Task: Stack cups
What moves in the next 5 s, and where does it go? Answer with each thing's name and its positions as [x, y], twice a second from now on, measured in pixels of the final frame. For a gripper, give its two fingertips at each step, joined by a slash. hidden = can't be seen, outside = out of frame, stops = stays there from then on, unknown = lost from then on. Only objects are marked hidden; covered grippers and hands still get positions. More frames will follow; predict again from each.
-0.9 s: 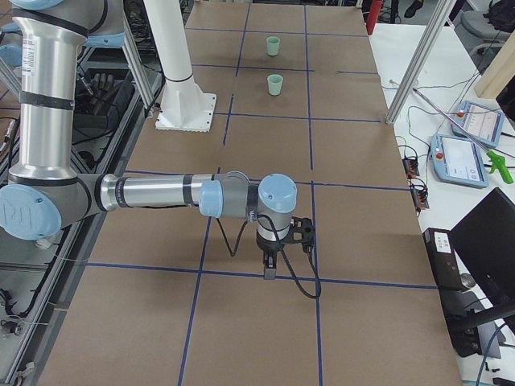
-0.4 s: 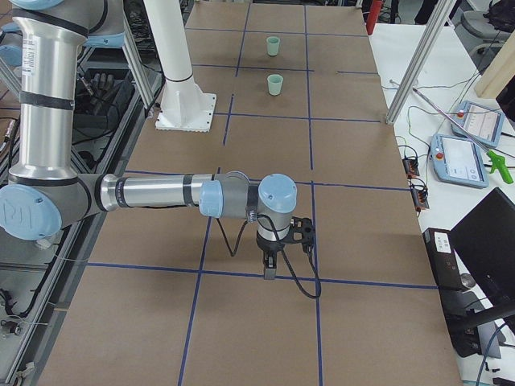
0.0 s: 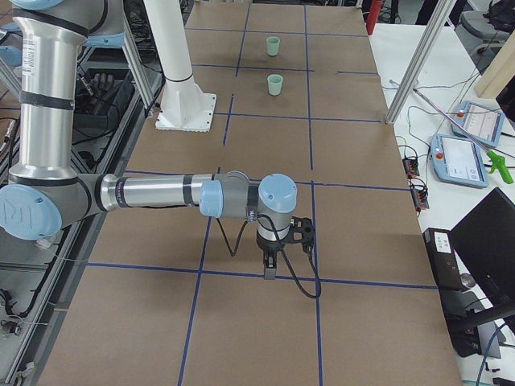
pale green cup: [273, 46] [273, 46] [273, 46] [273, 46] [272, 46] [273, 45] [278, 42] [279, 45] [276, 55] [273, 64] [274, 69]
right gripper: outside outside [283, 33]/[283, 30] [277, 41]/[277, 38] [273, 42]/[273, 41] [273, 42]/[273, 40] [278, 38]/[278, 36] [278, 41]/[278, 39] [275, 51]/[276, 49] [272, 60]/[273, 58] [272, 65]/[273, 63]

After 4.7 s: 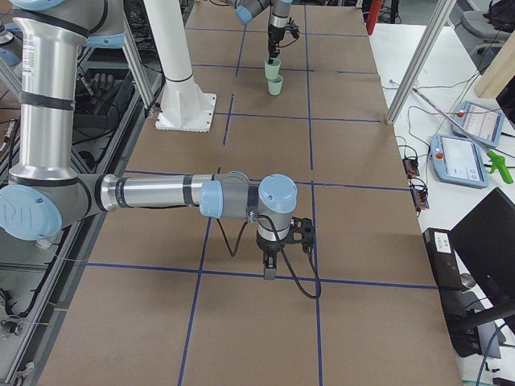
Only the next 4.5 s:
pale green cup: [272, 68] [275, 69] [277, 71] [276, 77] [275, 81] stops
right gripper: [270, 64]/[271, 63] [273, 65]/[274, 63] [276, 65]/[277, 63] [280, 62]/[281, 59] [284, 53]/[286, 49] [291, 23]/[292, 20] [288, 8]/[289, 6] outside outside outside

